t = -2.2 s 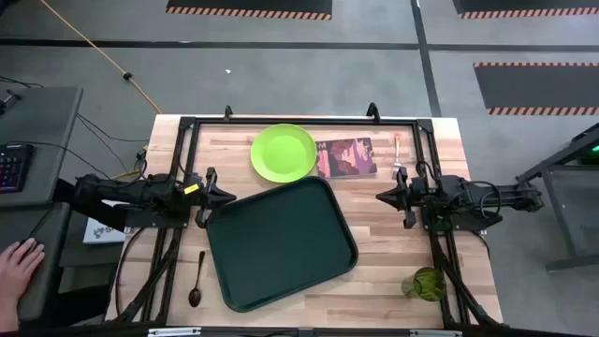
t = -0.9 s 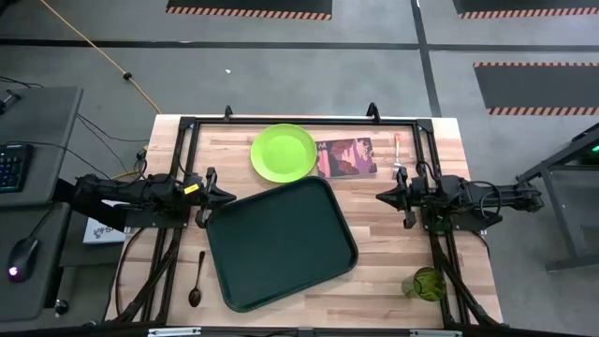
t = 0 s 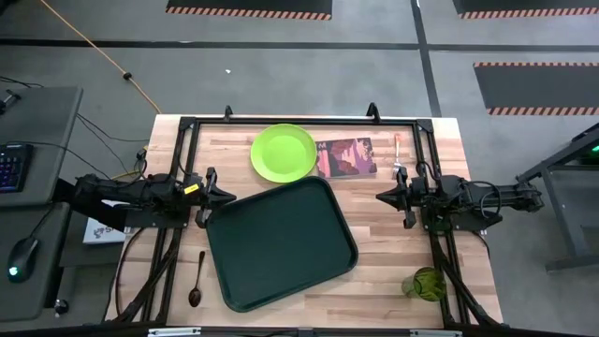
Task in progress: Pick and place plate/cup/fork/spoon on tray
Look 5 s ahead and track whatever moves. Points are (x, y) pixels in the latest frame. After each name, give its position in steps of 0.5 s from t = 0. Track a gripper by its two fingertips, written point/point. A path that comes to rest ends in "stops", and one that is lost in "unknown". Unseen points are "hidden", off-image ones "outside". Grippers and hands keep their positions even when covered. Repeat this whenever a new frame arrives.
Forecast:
robot's left gripper: (236, 198)/(236, 199) (236, 198)/(236, 199) (236, 198)/(236, 199) (236, 198)/(236, 199) (235, 190)/(235, 190) (227, 162)/(228, 163) (239, 143)/(247, 150) (242, 145)/(250, 148) (246, 148)/(254, 150) (250, 150)/(259, 152) (255, 150)/(257, 151)

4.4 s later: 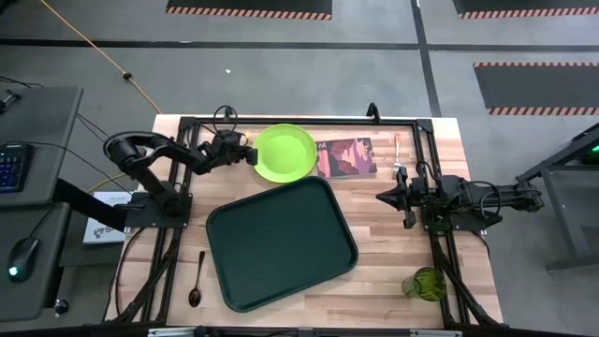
light green plate: (284, 153) (281, 145) (279, 137) (275, 152) (268, 201) (260, 250) (260, 256) stops
robot's left gripper: (249, 150)/(257, 152) (253, 151)/(258, 152) (254, 133)/(254, 133) (249, 125)/(249, 125) (256, 199)/(256, 199) (251, 216)/(251, 216) (254, 221)/(255, 223) (255, 213)/(257, 222) (265, 185)/(267, 195) (260, 174)/(259, 188) (257, 166)/(258, 180)
robot's right gripper: (376, 197)/(376, 197) (376, 197)/(376, 197) (376, 197)/(376, 197) (376, 197)/(376, 197) (376, 197)/(376, 197) (376, 197)/(376, 197) (376, 197)/(376, 197) (376, 197)/(376, 197) (376, 197)/(376, 197) (376, 197)/(376, 197) (407, 167)/(407, 167)

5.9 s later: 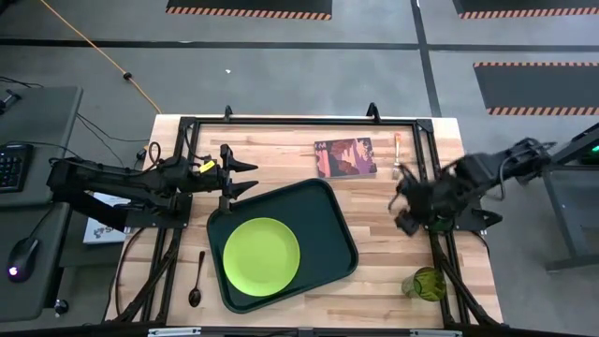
translucent green cup: (424, 285) (424, 285) (424, 285) (424, 285) (424, 285) (424, 284) (423, 284) (423, 284) (407, 273) (372, 255) (353, 246)
robot's right gripper: (398, 229)/(403, 223) (425, 270)/(433, 265) (430, 272)/(438, 267) (434, 272)/(442, 266) (432, 273)/(440, 266) (430, 274)/(437, 267) (429, 273)/(436, 266) (429, 271)/(433, 267) (431, 267)/(431, 267) (376, 244)/(376, 244) (355, 236)/(355, 236)

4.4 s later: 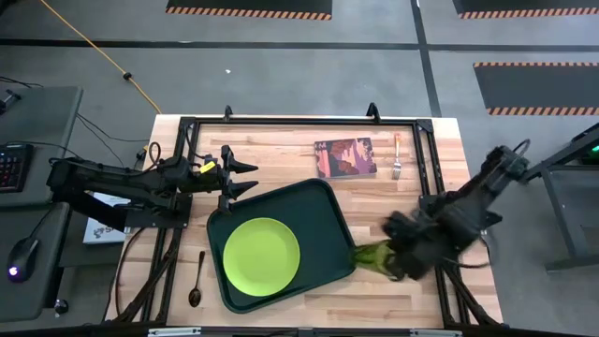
translucent green cup: (376, 257) (355, 245) (344, 250) stops
robot's right gripper: (387, 245)/(387, 245) (359, 235)/(359, 235) (350, 244)/(350, 244) (348, 243)/(348, 242) (345, 245)/(347, 241) (339, 243)/(342, 232) (341, 232)/(343, 219) (359, 194)/(365, 182) (402, 156)/(414, 154) (396, 154)/(406, 154) (391, 159)/(401, 160)

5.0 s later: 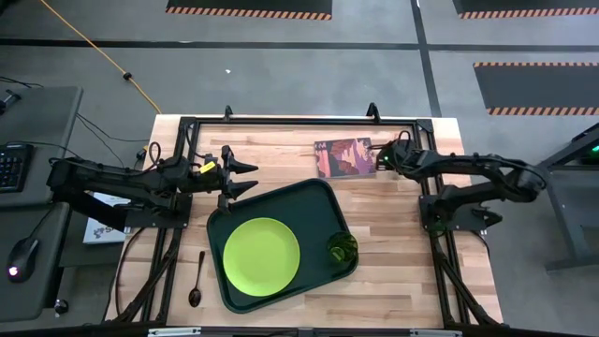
metal fork with orange handle tip: (397, 157) (397, 157) (397, 157) (385, 151) (373, 144) (352, 149) (324, 161) (302, 173) (291, 186) (287, 197) (286, 199)
robot's left gripper: (258, 169)/(258, 182) (258, 169)/(258, 182) (258, 169)/(258, 182) (258, 169)/(258, 182) (258, 169)/(258, 182) (258, 168)/(258, 181) (264, 169)/(265, 183) (265, 168)/(269, 183) (265, 172)/(269, 188) (276, 184)/(277, 201) (276, 195)/(276, 200)
robot's right gripper: (391, 159)/(401, 160) (393, 161)/(400, 161) (399, 158)/(399, 158) (387, 150)/(387, 150) (373, 149)/(373, 149) (360, 152)/(360, 152) (332, 166)/(332, 166) (314, 182)/(314, 182) (298, 192)/(298, 192) (299, 202)/(299, 202) (301, 204)/(301, 204)

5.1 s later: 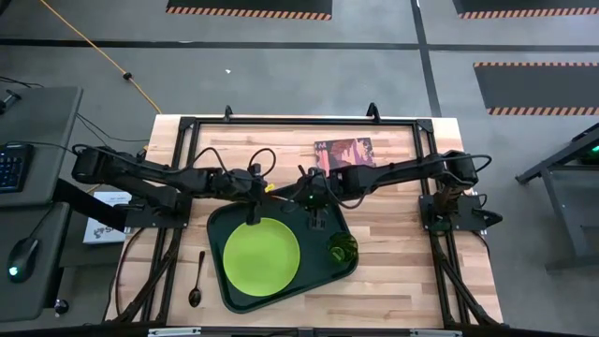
metal fork with orange handle tip: (286, 199) (284, 194) (282, 189) (281, 182) (288, 172) (294, 162) (296, 161) (296, 161) (296, 161) (297, 162) (305, 176)
robot's left gripper: (276, 197)/(276, 198) (274, 197)/(274, 197) (262, 188)/(262, 188) (257, 188)/(257, 188) (272, 181)/(272, 181) (284, 173)/(284, 173) (284, 174)/(284, 174) (285, 176)/(285, 176) (285, 175)/(285, 175) (285, 173)/(285, 174) (269, 156)/(270, 166)
robot's right gripper: (301, 204)/(301, 204) (304, 205)/(305, 200) (325, 191)/(329, 177) (343, 189)/(348, 176) (337, 184)/(341, 172) (326, 180)/(331, 167) (311, 172)/(316, 159) (302, 161)/(309, 147) (304, 160)/(310, 145) (309, 149)/(309, 148) (322, 148)/(322, 148)

